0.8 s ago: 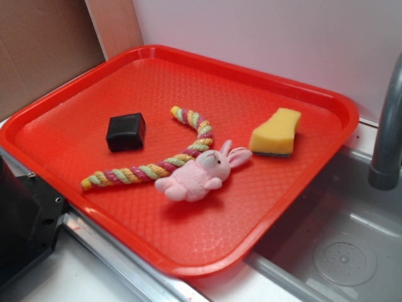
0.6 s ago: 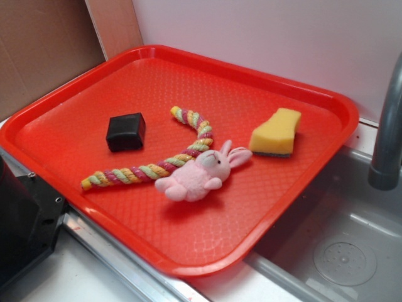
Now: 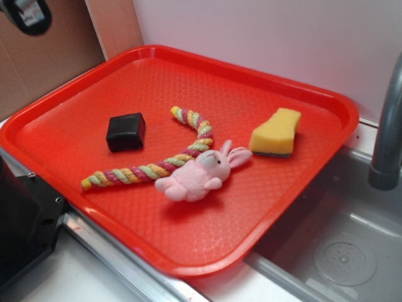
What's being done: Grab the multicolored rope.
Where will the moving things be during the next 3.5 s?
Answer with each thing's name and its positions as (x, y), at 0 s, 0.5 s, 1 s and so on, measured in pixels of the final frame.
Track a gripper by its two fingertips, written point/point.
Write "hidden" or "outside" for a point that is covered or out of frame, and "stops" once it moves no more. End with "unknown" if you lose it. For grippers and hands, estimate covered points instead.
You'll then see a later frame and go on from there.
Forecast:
multicolored rope: (168, 160) (168, 160) (168, 160) (168, 160) (168, 160) (168, 160) (141, 126) (105, 58)
robot's right gripper: (20, 9)/(43, 24) (71, 66)/(86, 91) (106, 124)/(119, 157) (125, 160)/(139, 195) (139, 169)/(151, 198) (144, 176)/(149, 191) (126, 143)/(134, 155) (87, 44)/(101, 49)

